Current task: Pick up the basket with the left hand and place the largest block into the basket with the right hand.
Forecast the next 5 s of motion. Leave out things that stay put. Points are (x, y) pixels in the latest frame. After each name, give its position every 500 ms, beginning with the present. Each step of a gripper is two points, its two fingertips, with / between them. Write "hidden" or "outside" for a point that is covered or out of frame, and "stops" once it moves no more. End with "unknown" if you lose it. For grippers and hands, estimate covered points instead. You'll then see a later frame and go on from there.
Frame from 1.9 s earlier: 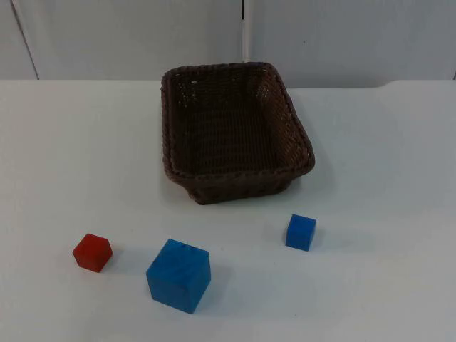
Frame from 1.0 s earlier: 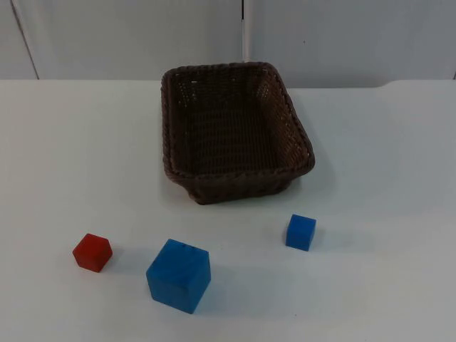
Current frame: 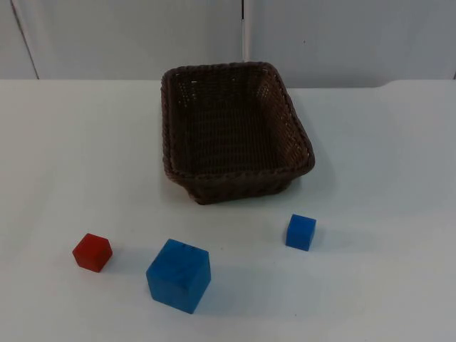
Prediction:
brown wicker basket: (234, 133) (234, 133) (234, 133) (234, 133) (234, 133) (234, 133) (234, 133) (234, 133) (234, 133) (235, 134) (238, 83)
left gripper: outside (0, 39)/(30, 26) (0, 0)/(83, 9) (85, 44)/(163, 32) (129, 81)/(198, 68) (141, 117)/(208, 100) (150, 149)/(213, 129) (156, 158)/(210, 141) (157, 162)/(208, 145) (167, 157)/(195, 151) (167, 100)/(189, 102)

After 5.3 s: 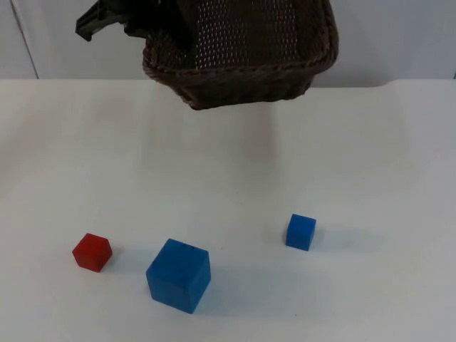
brown wicker basket: (240, 31) (235, 38) (185, 48) (105, 25) (88, 16) (88, 15) (88, 16) (88, 16) (88, 16) (89, 19) (89, 21)
left gripper: (162, 46)/(189, 49) (157, 54)/(184, 58) (109, 66)/(137, 71) (22, 41)/(51, 45) (5, 31)/(34, 34) (5, 30)/(34, 33) (5, 30)/(34, 33) (5, 30)/(34, 33) (5, 30)/(34, 33) (6, 33)/(35, 36) (7, 35)/(36, 39)
right gripper: outside outside outside outside outside outside (446, 163)/(442, 148) (367, 198)/(363, 183) (269, 265)/(269, 251) (213, 294)/(221, 268) (184, 295)/(201, 257)

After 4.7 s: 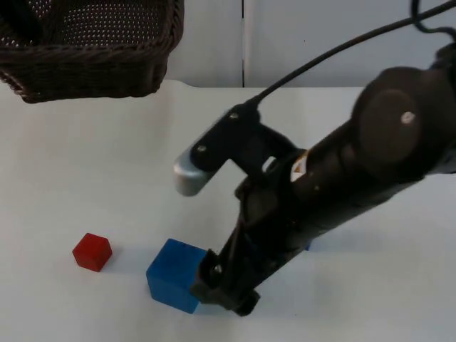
brown wicker basket: (89, 21) (89, 21) (89, 22) (89, 22) (89, 22) (89, 22) (90, 24) (92, 32) (92, 34) stops
large blue cube: (179, 275) (179, 275) (179, 275) (196, 284) (223, 300) (252, 299) (289, 240) (315, 182) hidden hidden hidden
left gripper: (7, 35)/(36, 38) (7, 35)/(36, 39) (7, 36)/(36, 39) (7, 36)/(36, 39) (7, 36)/(36, 39) (7, 36)/(36, 39) (8, 38)/(37, 41) (11, 46)/(40, 49) stops
right gripper: (195, 294)/(208, 259) (177, 295)/(196, 256) (159, 297)/(184, 252) (170, 306)/(197, 260) (200, 320)/(226, 275) (230, 318)/(257, 273) (265, 258)/(294, 213) (291, 200)/(319, 153) outside outside outside

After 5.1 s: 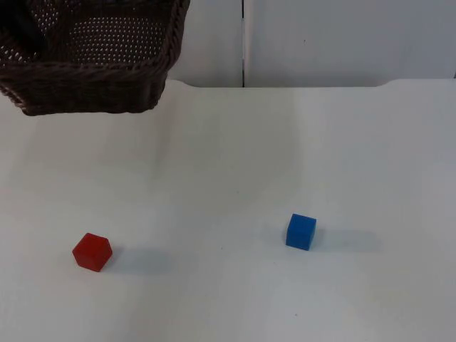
brown wicker basket: (92, 36) (92, 36) (92, 37) (92, 39) (92, 39) (92, 39) (107, 56) (145, 95) (183, 135) (198, 153) (198, 155)
large blue cube: hidden hidden hidden hidden (120, 22) (120, 23) (134, 41) (171, 83) (207, 126) (221, 147) (221, 149)
left gripper: (11, 48)/(40, 52) (11, 48)/(40, 52) (11, 49)/(40, 53) (11, 50)/(40, 54) (11, 51)/(40, 54) (11, 51)/(40, 54) (29, 66)/(56, 69) (73, 103)/(97, 107) (118, 141)/(138, 145) (124, 161)/(168, 157) (96, 117)/(159, 108)

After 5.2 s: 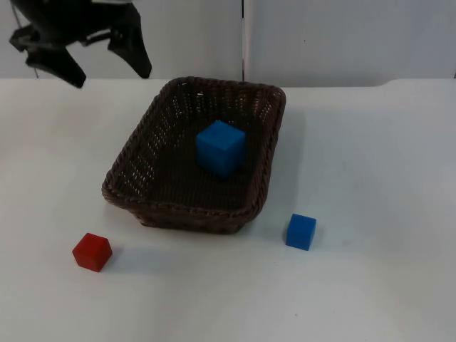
left gripper: (82, 85)/(147, 76) (46, 84)/(120, 77) (15, 86)/(92, 80) (0, 88)/(62, 80) (0, 85)/(44, 76) outside outside outside outside outside outside

